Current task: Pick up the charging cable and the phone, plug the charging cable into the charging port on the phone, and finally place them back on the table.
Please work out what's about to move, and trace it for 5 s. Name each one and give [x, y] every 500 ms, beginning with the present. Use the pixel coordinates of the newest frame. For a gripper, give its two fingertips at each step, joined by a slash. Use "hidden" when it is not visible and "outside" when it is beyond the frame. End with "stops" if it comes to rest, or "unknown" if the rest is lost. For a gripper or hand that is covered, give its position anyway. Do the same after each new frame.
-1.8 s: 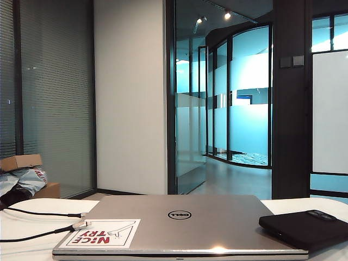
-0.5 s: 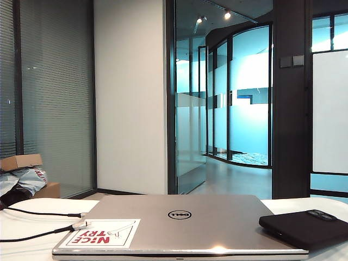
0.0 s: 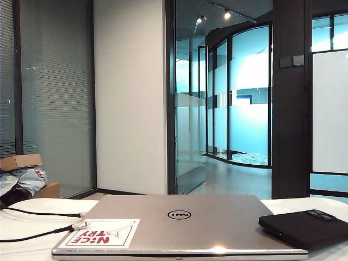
robot's left gripper: outside [96, 4]/[98, 2] [83, 41]/[86, 40] [84, 106]/[86, 106] [68, 147]/[69, 147] [54, 166]/[58, 183] [53, 183]/[56, 204] [57, 188]/[61, 209] [54, 193]/[57, 215] [54, 204]/[57, 227] [58, 213]/[62, 237]
robot's right gripper: outside [345, 25]/[345, 25] [291, 8]/[291, 8] [283, 6]/[283, 6] [287, 3]/[287, 3] outside [286, 6]/[286, 6] stops

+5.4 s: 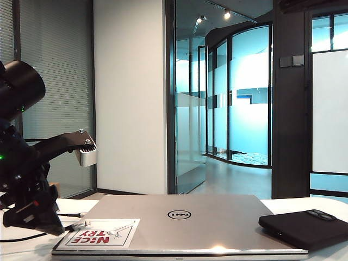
black charging cable: [48, 233] [48, 233] [47, 233] [47, 229] [57, 201] [80, 151] [92, 131] [94, 127] stops
robot's left gripper: [59, 212]/[63, 236] [58, 215]/[62, 239] [58, 223]/[61, 246] [60, 232]/[60, 235] [74, 193]/[74, 195] [127, 126]/[130, 127] [160, 83]/[163, 82] [160, 89]/[163, 87] stops
robot's right gripper: [286, 5]/[286, 5] [286, 6]/[286, 6] [286, 6]/[286, 6] [286, 6]/[286, 6] [287, 9]/[287, 9] [297, 27]/[297, 27] [322, 59]/[322, 59] [325, 104]/[347, 121] [316, 133]/outside [326, 169]/outside [328, 195]/outside

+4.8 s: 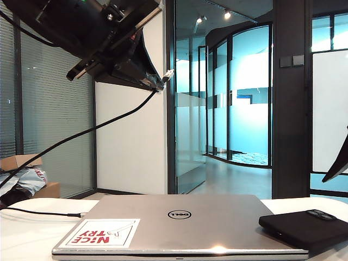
black smartphone: [308, 228] [308, 228] [308, 228] [306, 226] [301, 219] [296, 206] [315, 183] [340, 155] [347, 183] [346, 219] [345, 220]
robot's right gripper: [330, 185]/outside [318, 207]/[347, 254] [316, 214]/[343, 260] [310, 210]/[334, 253] [315, 221]/[326, 240] [316, 214]/[318, 218] [328, 174]/[331, 177] outside outside outside outside

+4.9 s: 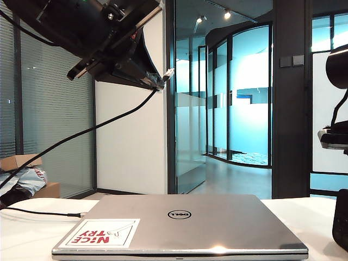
black charging cable: [95, 128] [95, 128] [95, 134] [104, 147] [108, 164] [110, 182] [112, 179] [112, 178] [112, 178] [112, 178] [112, 182]
black smartphone: [345, 220] [346, 220] [336, 196] [268, 135] [237, 106] [231, 109] [228, 115] [225, 114] [224, 115] stops
robot's left gripper: [160, 88]/[164, 86] [160, 88]/[164, 86] [160, 96]/[164, 94] [181, 116]/[185, 114] [187, 119]/[192, 116] [194, 147]/[199, 144] [197, 143]/[201, 141] stops
robot's right gripper: outside outside outside [257, 116]/[259, 119] [240, 104]/[242, 107] [231, 111]/[233, 114] [223, 116]/[224, 120] [221, 115]/[223, 119] [221, 116]/[222, 120] [219, 118]/[220, 121] [216, 115]/[218, 119]

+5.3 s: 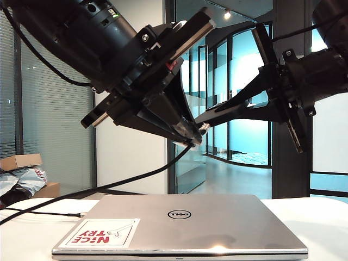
black charging cable: [113, 185] [113, 185] [113, 178] [129, 199] [111, 230] [79, 253] [68, 248] [66, 245] stops
black smartphone: [220, 114] [219, 113] [220, 112] [242, 128] [287, 159] [328, 195] [330, 224] [327, 232] stops
robot's left gripper: [198, 144]/[202, 142] [198, 145]/[202, 143] [200, 141]/[205, 138] [199, 120]/[222, 105] [184, 17]/[188, 14] [157, 15]/[159, 13] [157, 14]/[160, 12] [147, 6]/[149, 3] [129, 53]/[132, 51] [122, 78]/[124, 77] [109, 16]/[111, 14]
robot's right gripper: [216, 115]/[217, 118] [215, 114]/[217, 117] [215, 114]/[217, 118] [223, 120]/[224, 123] [316, 141]/[319, 143] [332, 206]/[336, 208] [342, 213]/outside outside outside outside outside

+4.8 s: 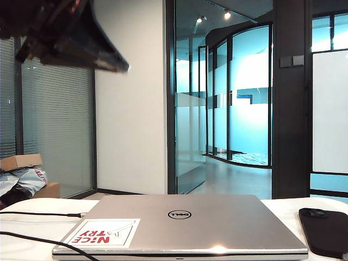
robot's left gripper: [124, 71]/[126, 69] [24, 7]/[27, 6] outside outside outside outside stops

